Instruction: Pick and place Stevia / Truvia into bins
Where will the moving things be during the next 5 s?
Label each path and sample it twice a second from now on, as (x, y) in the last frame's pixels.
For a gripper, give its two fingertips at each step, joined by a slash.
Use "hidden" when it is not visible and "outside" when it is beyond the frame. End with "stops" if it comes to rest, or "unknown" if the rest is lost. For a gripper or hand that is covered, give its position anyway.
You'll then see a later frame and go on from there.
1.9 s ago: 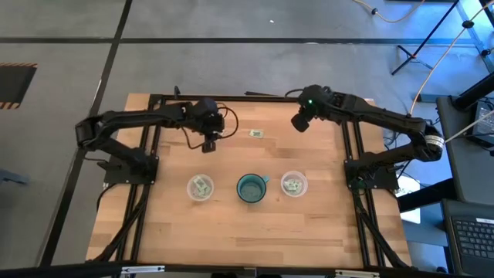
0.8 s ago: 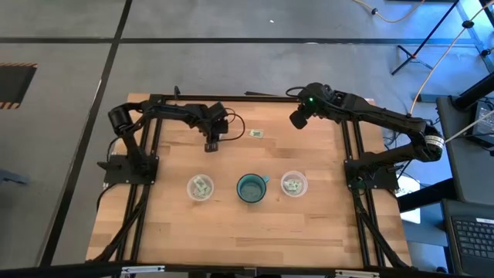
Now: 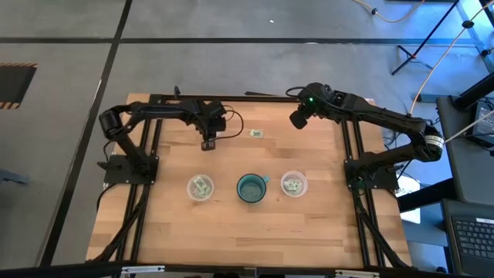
green and white sweetener packet: (216, 134) hidden hidden (204, 188) stops
robot's left gripper: (215, 138)/(215, 138) (210, 155)/(210, 155) (207, 183)/(207, 183) (206, 187)/(206, 187) (204, 190)/(204, 190) (202, 188)/(201, 188) (201, 181)/(200, 184) (201, 176)/(200, 181) (209, 148)/(208, 153) (210, 135)/(209, 139) (209, 134)/(209, 138)
robot's right gripper: (299, 106)/(304, 101) (299, 106)/(303, 101) (299, 106)/(304, 101) (299, 106)/(304, 101) (299, 105)/(304, 101) (299, 105)/(304, 101) (299, 105)/(304, 101) (290, 109)/(294, 104) (274, 106)/(277, 100) (263, 121)/(265, 116) (261, 133)/(261, 128)

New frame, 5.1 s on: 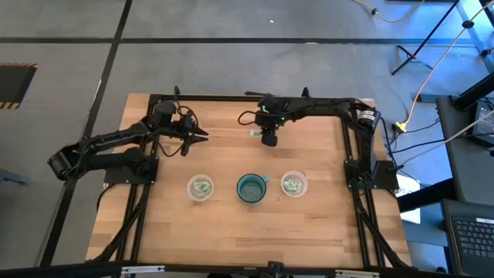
green and white sweetener packet: (256, 134) (256, 134) (256, 133) (256, 133) (259, 131) (262, 134) (278, 145) (286, 173) (289, 186) stops
robot's right gripper: (261, 134)/(261, 129) (262, 133)/(262, 129) (262, 134)/(262, 131) (263, 138)/(264, 135) (264, 136)/(264, 135) (263, 129)/(263, 129) (283, 148)/(283, 148) (293, 180)/(293, 180) (301, 186)/(301, 186) (301, 185)/(302, 183) (282, 169)/(283, 165)

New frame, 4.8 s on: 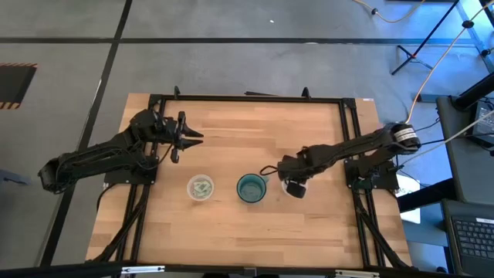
robot's left gripper: (203, 136)/(203, 141) (199, 137)/(198, 141) (189, 124)/(190, 129) (190, 133)/(190, 137) (190, 132)/(191, 136) (193, 134)/(194, 138) stops
robot's right gripper: (298, 177)/(299, 173) (280, 153)/(280, 149) (294, 136)/(294, 133) (305, 142)/(305, 139) (315, 145)/(314, 141) (318, 147)/(318, 143) (315, 142)/(315, 139) (315, 131)/(317, 128) stops

